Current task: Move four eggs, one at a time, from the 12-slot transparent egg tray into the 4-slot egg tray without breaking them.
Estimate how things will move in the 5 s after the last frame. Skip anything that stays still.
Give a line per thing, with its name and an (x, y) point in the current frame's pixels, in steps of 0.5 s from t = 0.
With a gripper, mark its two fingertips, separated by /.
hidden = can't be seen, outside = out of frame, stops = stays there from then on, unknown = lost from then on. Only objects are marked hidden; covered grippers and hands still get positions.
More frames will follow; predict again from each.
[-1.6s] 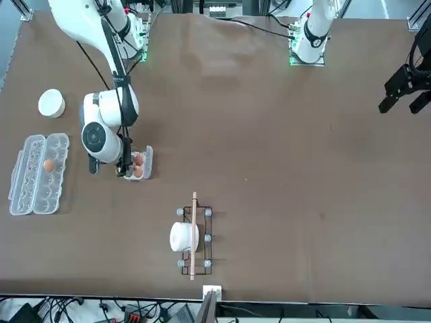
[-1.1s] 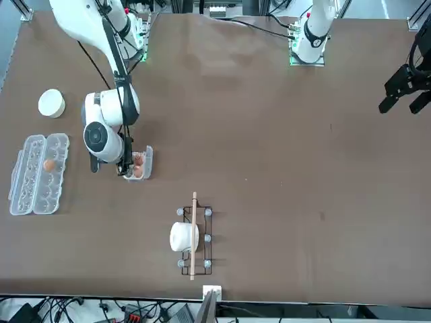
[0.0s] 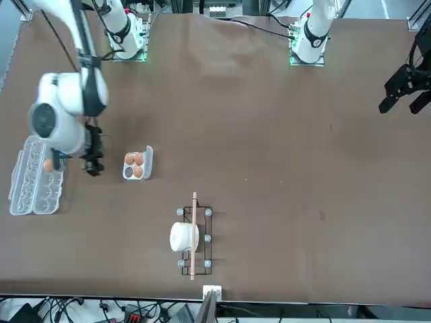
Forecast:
left gripper: (99, 172)/(100, 153) (71, 170)/(70, 148) (53, 170)/(51, 148) (48, 174)/(47, 152) (48, 177)/(49, 154) (49, 178)/(51, 156) (50, 177)/(52, 157) (50, 175)/(52, 158) (48, 173)/(50, 158) (45, 172)/(47, 157) (51, 172)/(53, 156)

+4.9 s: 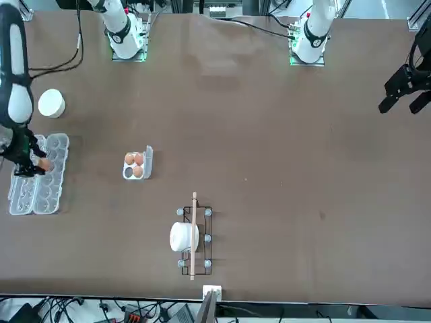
brown egg: (44, 164) (75, 166) (105, 167) (122, 168) (126, 170) stops
left gripper: (43, 172)/(45, 156) (74, 173)/(75, 158) (105, 175)/(105, 159) (121, 176)/(121, 160) (126, 177)/(124, 163) (127, 178)/(125, 164) (127, 178)/(126, 164) (126, 179)/(125, 165) (123, 182)/(121, 167) (120, 185)/(118, 169) (110, 181)/(109, 168)

